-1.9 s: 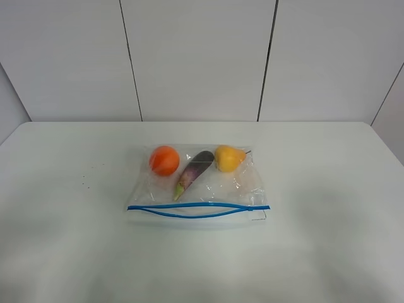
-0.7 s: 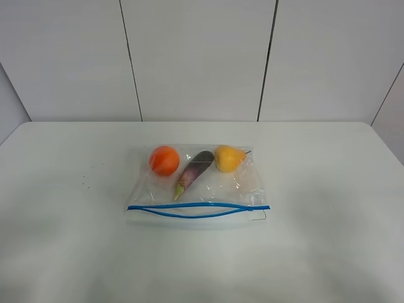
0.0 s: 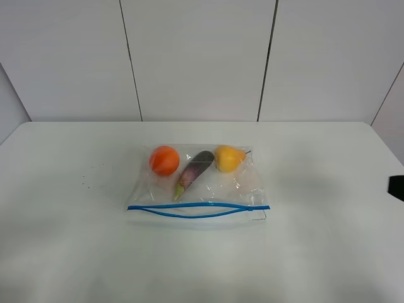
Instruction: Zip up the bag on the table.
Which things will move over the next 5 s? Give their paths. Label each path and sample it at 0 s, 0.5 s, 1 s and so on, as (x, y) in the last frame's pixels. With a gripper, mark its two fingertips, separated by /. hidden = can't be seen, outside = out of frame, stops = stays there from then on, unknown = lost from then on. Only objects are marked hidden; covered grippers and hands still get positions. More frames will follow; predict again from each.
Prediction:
right gripper: (388, 184)/(403, 199) (327, 176)/(344, 191) (278, 171)/(296, 186) (270, 176)/(285, 192) (262, 181)/(275, 198) (249, 183)/(262, 199) (237, 184)/(250, 200) (239, 187)/(249, 199) (240, 189)/(248, 198) stops

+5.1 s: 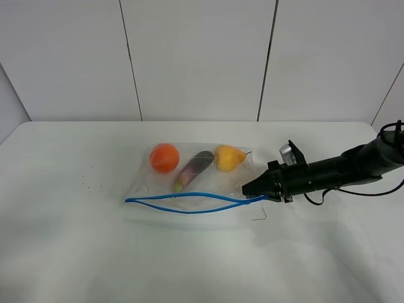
clear zip bag with blue zipper: (196, 177) (196, 177) (196, 176) (196, 174) (196, 173) (197, 172) (197, 171) (197, 171) (199, 165) (200, 158) (201, 158)
orange: (164, 158) (164, 158) (164, 158) (165, 157) (167, 157) (168, 158) (169, 158) (169, 157) (172, 154) (176, 152) (177, 152)
purple eggplant: (194, 170) (194, 170) (194, 170) (193, 171) (193, 171) (193, 171) (193, 171) (193, 171) (193, 167) (193, 163) (194, 162)
yellow pear: (229, 158) (229, 158) (230, 159) (231, 160) (232, 161) (234, 162) (234, 162) (234, 162) (237, 163) (241, 163) (242, 163)
left gripper: outside outside outside outside outside (42, 127)/(32, 139) (92, 129)/(97, 140) (160, 121)/(178, 127) (192, 126)/(210, 129) (212, 130)/(229, 135) (225, 129)/(241, 138)
right gripper: (242, 191)/(247, 196) (243, 191)/(247, 196) (243, 191)/(247, 195) (242, 188)/(246, 193) (243, 185)/(247, 190) (243, 182)/(247, 186) (244, 181)/(247, 185) (244, 179)/(247, 184) (244, 169)/(247, 173) (244, 157)/(246, 162) (244, 157)/(246, 161)

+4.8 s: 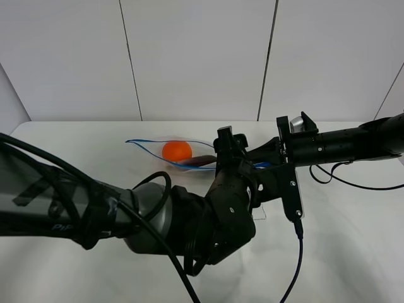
clear zip bag with blue zipper: (201, 158) (201, 158) (201, 158) (201, 158) (201, 159) (201, 159) (204, 159) (208, 160) stops
left gripper: (225, 128)/(241, 135) (227, 129)/(244, 145) (231, 131)/(235, 134) (232, 132)/(235, 133) (237, 133)/(240, 133) (234, 131)/(237, 131) (204, 122)/(207, 122) (159, 111)/(162, 112) (135, 109)/(138, 109) (128, 107)/(130, 107) (115, 106)/(127, 114)
right gripper: (244, 157)/(246, 161) (244, 157)/(246, 161) (244, 158)/(246, 163) (244, 158)/(246, 163) (244, 159)/(246, 164) (243, 160)/(245, 164) (249, 162)/(250, 166) (258, 164)/(260, 169) stops

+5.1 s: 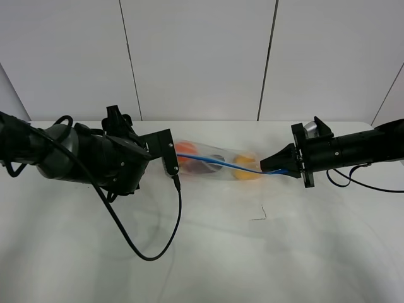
clear zip bag with blue zipper: (209, 161) (209, 161) (209, 161) (209, 161) (209, 161) (209, 161) (209, 161) (209, 162) (209, 162) (210, 168) (210, 170)
left gripper: (112, 106)/(126, 116) (111, 109)/(124, 114) (121, 146)/(138, 143) (35, 104)/(43, 118) outside outside outside outside outside outside outside
right gripper: (260, 165)/(262, 169) (260, 165)/(262, 169) (260, 165)/(262, 169) (260, 165)/(262, 169) (260, 165)/(262, 169) (260, 165)/(262, 169) (260, 165)/(262, 170) (261, 166)/(263, 171) (261, 167)/(263, 171) (255, 154)/(264, 179) (254, 150)/(265, 179)

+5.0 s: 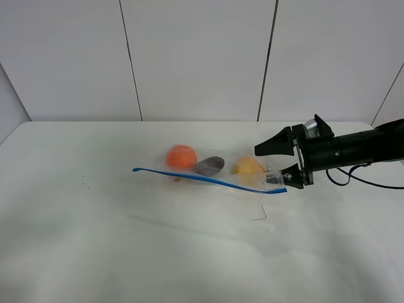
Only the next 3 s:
clear zip bag with blue zipper: (210, 170) (211, 191) (211, 196) stops
orange: (182, 158) (180, 167) stops
purple eggplant: (201, 169) (202, 181) (203, 185) stops
right gripper: (254, 150)/(265, 179) (304, 156)/(338, 159) (351, 163)/(379, 163) (385, 169)/(403, 170) outside outside outside

